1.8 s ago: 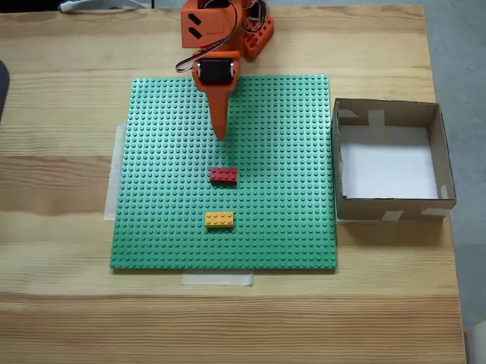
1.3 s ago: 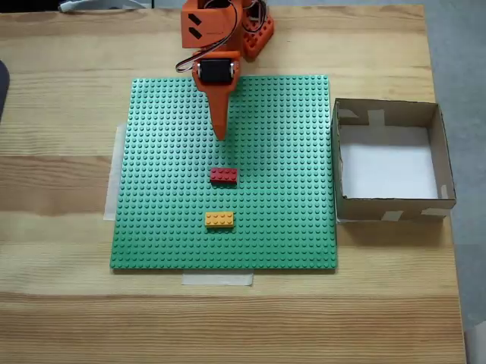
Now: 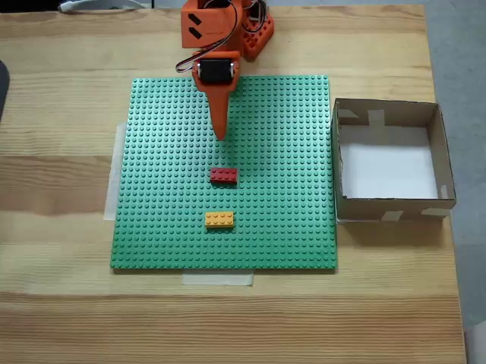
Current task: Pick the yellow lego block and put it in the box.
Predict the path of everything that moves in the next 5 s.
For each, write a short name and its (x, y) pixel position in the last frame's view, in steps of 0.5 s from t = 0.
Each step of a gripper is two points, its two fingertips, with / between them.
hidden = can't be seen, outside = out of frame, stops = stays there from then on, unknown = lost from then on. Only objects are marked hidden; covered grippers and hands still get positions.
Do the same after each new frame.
orange robot gripper: (220, 140)/(221, 137) (220, 140)/(221, 137) (220, 140)/(221, 137) (220, 140)/(221, 137) (220, 140)/(221, 137) (220, 140)/(221, 137) (220, 140)/(221, 137) (220, 140)/(221, 137) (220, 130)/(220, 128) (218, 122)/(218, 119) (213, 127)/(214, 124)

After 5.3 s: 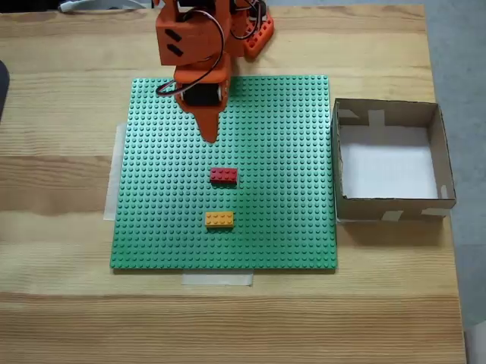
orange robot gripper: (210, 142)/(211, 138) (206, 186)/(207, 176) (198, 206)/(200, 191) (207, 223)/(208, 206) (216, 230)/(217, 210) (220, 234)/(220, 210) (217, 238)/(218, 207) (216, 239)/(217, 207) (217, 239)/(218, 208) (217, 241)/(218, 209) (217, 244)/(218, 211)

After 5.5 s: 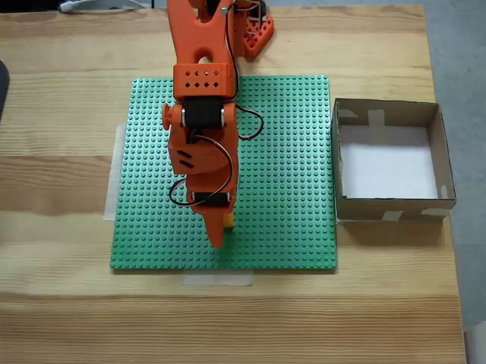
yellow lego block: (219, 220) (219, 220) (219, 219) (214, 211) (208, 201) (219, 163) (262, 123) (297, 109) (330, 109) (357, 110) (372, 118)
orange robot gripper: (216, 246)/(218, 213) (218, 240)/(219, 213) (218, 231)/(219, 213) (213, 221)/(214, 205) (207, 211)/(208, 195) (219, 170)/(219, 157) (264, 129)/(261, 118) (301, 115)/(295, 105) (335, 114)/(326, 104) (364, 116)/(353, 105) (380, 126)/(368, 115)

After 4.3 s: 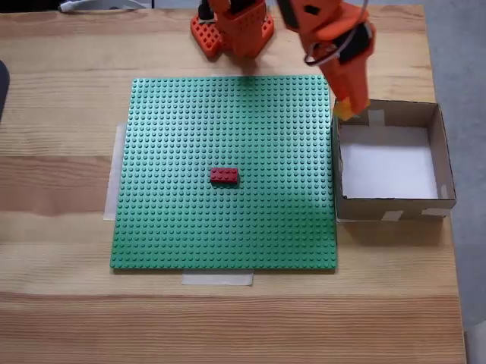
yellow lego block: (352, 106) (366, 115) (379, 126) (387, 136) (391, 147) (390, 158) (392, 165) (385, 166) (365, 163) (370, 169) (375, 174)
orange robot gripper: (358, 111)/(347, 102) (373, 122)/(362, 111) (387, 133)/(375, 122) (395, 143)/(382, 132) (399, 154)/(386, 143) (398, 165)/(385, 153) (400, 173)/(387, 161) (393, 174)/(380, 162) (374, 170)/(361, 158) (379, 167)/(366, 154) (385, 163)/(370, 151)

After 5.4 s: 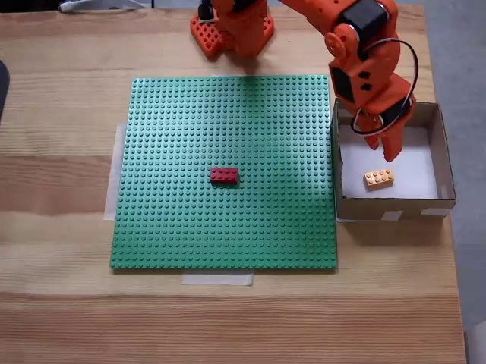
orange robot gripper: (390, 161)/(374, 149) (331, 148)/(320, 139) (272, 136)/(267, 130) (216, 124)/(216, 121) (206, 122)/(207, 120) (204, 124)/(205, 122) (212, 134)/(213, 131) (217, 139)/(218, 137) stops

